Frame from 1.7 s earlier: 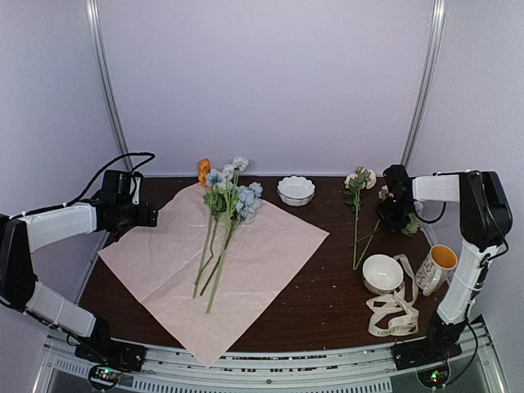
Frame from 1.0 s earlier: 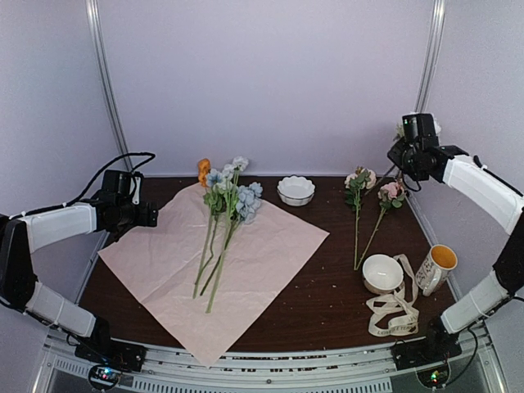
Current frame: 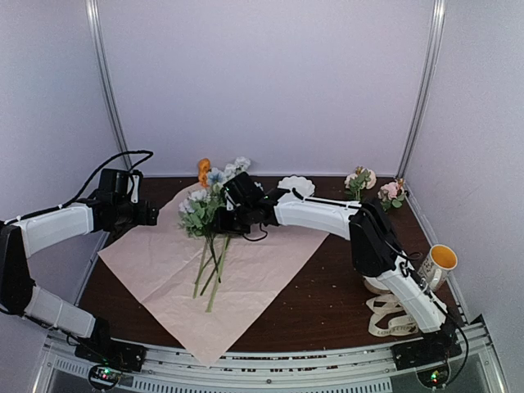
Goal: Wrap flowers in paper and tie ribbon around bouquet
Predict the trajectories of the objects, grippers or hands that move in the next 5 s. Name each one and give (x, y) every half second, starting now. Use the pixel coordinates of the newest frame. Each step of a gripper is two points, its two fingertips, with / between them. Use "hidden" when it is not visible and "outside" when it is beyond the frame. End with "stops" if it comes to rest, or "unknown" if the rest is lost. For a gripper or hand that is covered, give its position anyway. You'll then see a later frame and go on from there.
pink rose stem: (384, 210) (384, 210) (384, 210) (387, 204) (393, 194) (355, 184) (241, 175) (223, 205) (220, 220) stops
robot's right gripper: (213, 226)/(223, 228) (337, 155)/(351, 161) (374, 215)/(388, 223) (374, 215)/(386, 222) (381, 225)/(382, 225) (380, 131)/(381, 131) (233, 177)/(234, 177) (216, 221)/(233, 223) (330, 176)/(354, 177) (352, 223)/(367, 225) (357, 233)/(357, 233)

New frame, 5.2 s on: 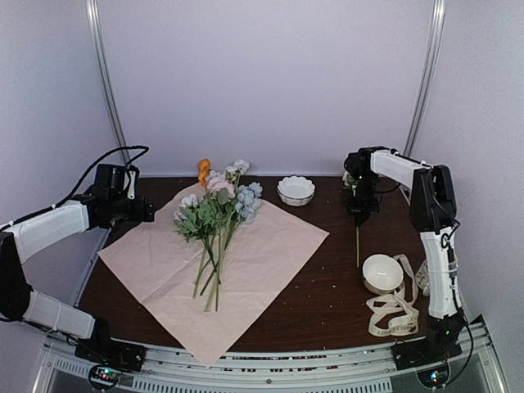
peach rose stem: (358, 196) (257, 159) (199, 191) (203, 202) (210, 205) (210, 205) (210, 205) (211, 205) stops
robot's left gripper: (127, 207)/(155, 208) (127, 208)/(155, 208) (133, 210)/(159, 209) (139, 220)/(165, 219) (149, 214)/(175, 218) (173, 214)/(198, 219) (184, 231)/(207, 236) (168, 239)/(192, 246) (173, 220)/(197, 228) (192, 216)/(214, 226) (201, 198)/(225, 209)
robot's right gripper: (359, 225)/(359, 225) (269, 151)/(269, 151) (193, 248)/(199, 250) (213, 194)/(227, 197) (241, 194)/(255, 193) (219, 254)/(225, 252) (224, 274)/(228, 272) (223, 278)/(225, 274) (215, 285)/(218, 278) (206, 265)/(210, 253) (247, 225)/(254, 219)

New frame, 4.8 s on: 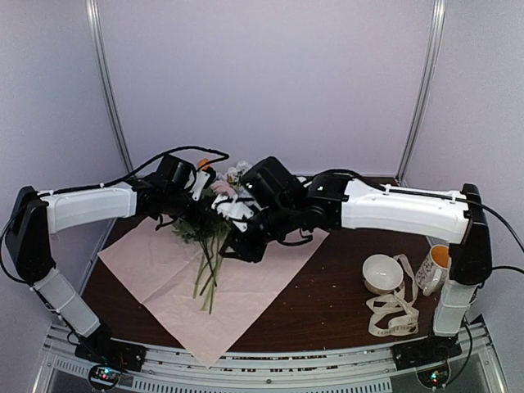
leafy white flower bunch: (197, 227) (197, 227) (194, 234) (193, 235) stops
pink rose stem: (219, 223) (219, 223) (216, 229) (217, 229) (238, 230) (239, 231) (234, 231) (232, 232) stops
peach rose stem: (215, 205) (215, 207) (203, 216) (202, 218) (207, 217) (209, 217) stops
orange flower stem: (207, 205) (207, 205) (207, 205) (207, 205) (227, 204) (229, 203) (228, 201) stops
light blue flower stem: (210, 217) (210, 217) (210, 217) (210, 217) (228, 216) stops
white flower stem: (228, 217) (228, 217) (228, 219) (228, 219) (243, 219) stops
blue hydrangea stem: (238, 223) (238, 223) (238, 223) (238, 223) (250, 228) stops
robot's left gripper: (198, 207)/(220, 218) (201, 212)/(227, 221) (191, 233)/(214, 241) (197, 234)/(209, 239) (200, 233)/(201, 234) (196, 223)/(197, 223) (210, 241)/(211, 241) (202, 243)/(212, 241) (188, 232)/(204, 229) (162, 241)/(177, 237) (161, 238)/(176, 235)
robot's right gripper: (222, 252)/(228, 242) (261, 230)/(269, 226) (261, 234)/(269, 230) (263, 244)/(272, 240) (264, 246)/(273, 242) (260, 245)/(269, 241) (242, 245)/(251, 243) (235, 239)/(244, 237) (263, 223)/(273, 222) (260, 229)/(269, 228) (252, 230)/(261, 230)

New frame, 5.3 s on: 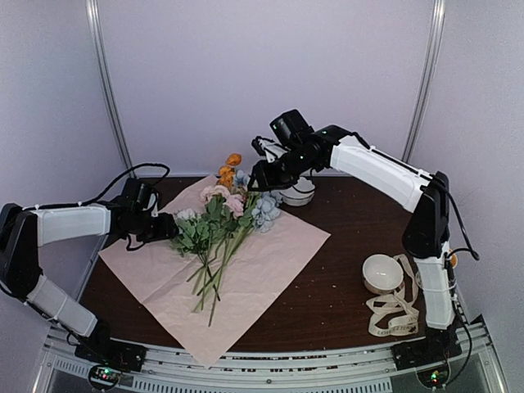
white scalloped bowl: (296, 191) (296, 191) (296, 191) (296, 189) (298, 183) (301, 176) (302, 174) (302, 174) hidden (302, 174) (302, 174)
robot's left gripper: (162, 233)/(178, 230) (165, 223)/(180, 221) (163, 224)/(178, 221) (158, 221)/(173, 218) (155, 221)/(170, 217) (153, 221)/(168, 217) (151, 236)/(167, 231) (158, 252)/(175, 251) (158, 226)/(176, 228) (152, 262)/(168, 268) (209, 309)/(217, 336)
robot's right gripper: (251, 189)/(263, 188) (275, 191)/(275, 191) (281, 212)/(281, 212) (290, 204)/(290, 204) (300, 196)/(300, 196) (326, 185)/(326, 185) (305, 180)/(314, 185) (301, 237)/(313, 235) (283, 241)/(294, 239) (249, 277)/(259, 272) (262, 299)/(272, 292)

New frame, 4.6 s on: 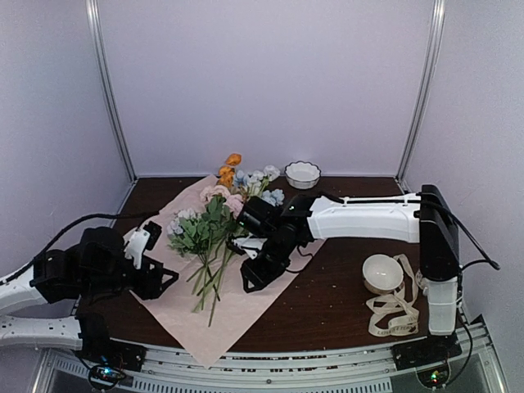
robot's left gripper: (163, 267)/(178, 277) (217, 318)/(222, 346) (210, 342)/(214, 372) (205, 347)/(207, 357) (206, 325)/(206, 325) (208, 288)/(208, 288) (207, 282)/(207, 282) (209, 283)/(209, 283) (189, 265)/(208, 288) (182, 294)/(199, 312) (192, 314)/(192, 314)
robot's right gripper: (248, 289)/(258, 282) (263, 299)/(272, 293) (263, 302)/(272, 295) (259, 305)/(268, 299) (256, 299)/(264, 295) (261, 288)/(264, 278) (246, 304)/(247, 285) (245, 304)/(245, 304) (243, 298)/(243, 298) (253, 302)/(253, 302) (261, 299)/(261, 299)

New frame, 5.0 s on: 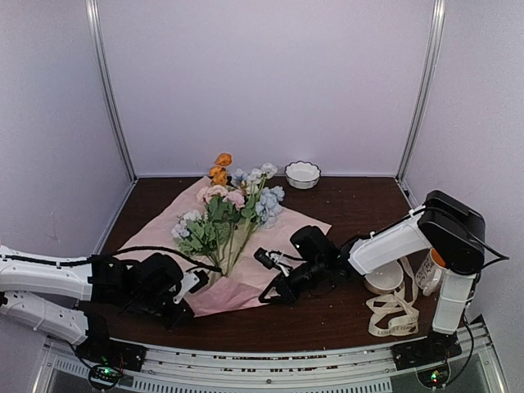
robot's left gripper: (192, 314)/(192, 314) (194, 292)/(194, 292) (193, 291)/(193, 291) (174, 270)/(189, 282) (192, 296)/(203, 304) (190, 301)/(201, 306) (189, 301)/(200, 306) (188, 301)/(199, 306) (182, 304)/(193, 308) (182, 304)/(193, 308) (173, 297)/(192, 304)
robot's right gripper: (261, 299)/(261, 299) (266, 286)/(266, 286) (261, 282)/(261, 282) (267, 285)/(267, 285) (267, 285)/(268, 285) (259, 263)/(262, 262) (235, 297)/(237, 296) (277, 294)/(280, 294) (291, 289)/(293, 288) (222, 282)/(223, 281) (225, 298)/(225, 298)

